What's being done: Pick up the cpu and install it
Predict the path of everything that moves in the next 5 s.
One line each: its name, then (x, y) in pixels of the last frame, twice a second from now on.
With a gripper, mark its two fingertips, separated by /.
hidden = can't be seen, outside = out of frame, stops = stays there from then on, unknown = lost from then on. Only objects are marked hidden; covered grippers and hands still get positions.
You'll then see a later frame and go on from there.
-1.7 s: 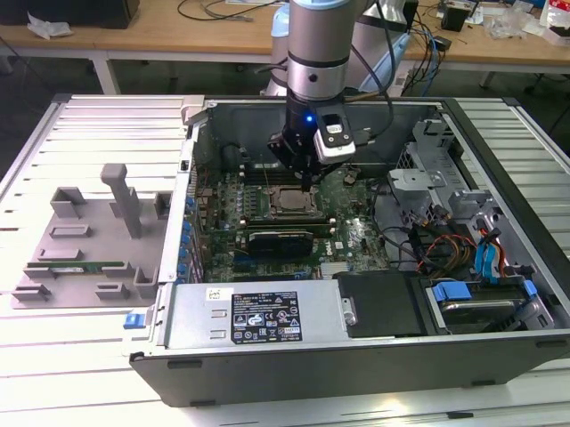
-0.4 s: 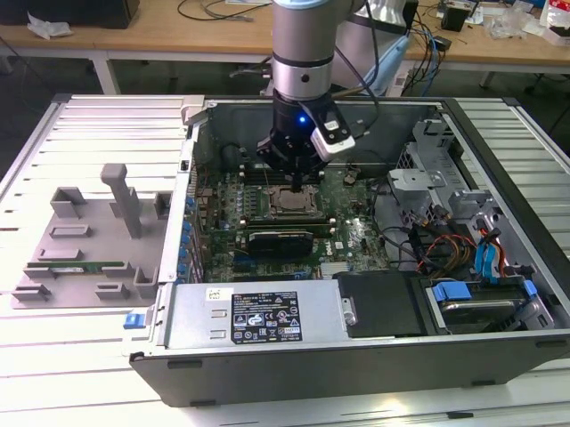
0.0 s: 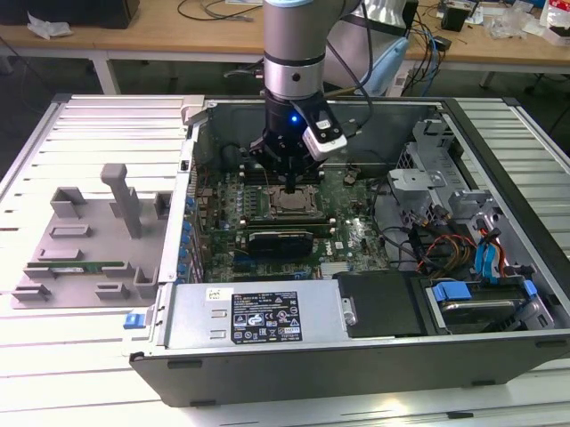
gripper: (291, 192)/(291, 192) (290, 192)/(290, 192) (290, 192)/(290, 192) (290, 192)/(290, 192) (291, 187)/(290, 187) (291, 183)/(291, 183) (289, 183)/(289, 183) (284, 183)/(283, 183) (275, 184)/(274, 184) (263, 184)/(262, 184) (254, 176)/(253, 176)

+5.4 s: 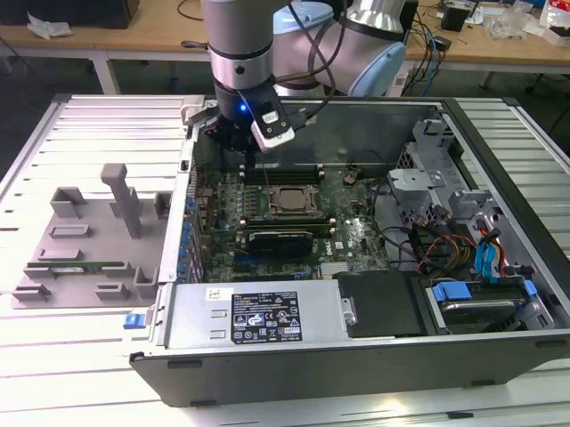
metal CPU socket lever: (266, 177) (266, 177) (272, 175) (280, 176) (287, 178) stops
gripper: (252, 166)/(251, 166) (251, 164)/(251, 164) (263, 164)/(263, 164) (272, 164)/(272, 164) (283, 164)/(283, 164) (284, 164)/(284, 164) (284, 167)/(284, 167) (284, 170)/(284, 170) (284, 174)/(284, 174) stops

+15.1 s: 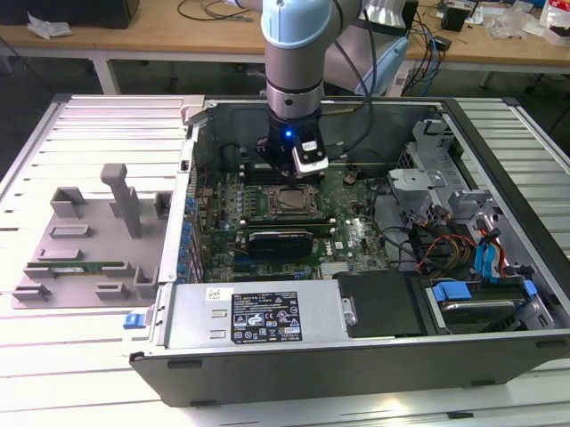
gripper: (293, 184)/(293, 184) (293, 186)/(293, 186) (294, 186)/(293, 186) (297, 186)/(297, 186) (299, 186)/(298, 186) (299, 181)/(299, 181) (300, 174)/(300, 174) (301, 175)/(301, 175) (302, 178)/(301, 178) stops

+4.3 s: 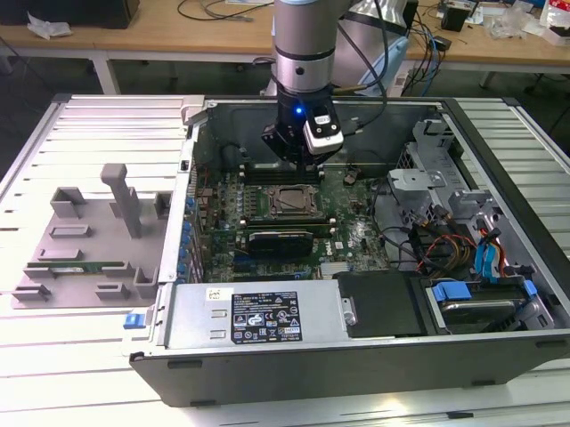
gripper: (302, 179)/(301, 179) (300, 180)/(299, 180) (297, 183)/(297, 183) (296, 187)/(296, 187) stops

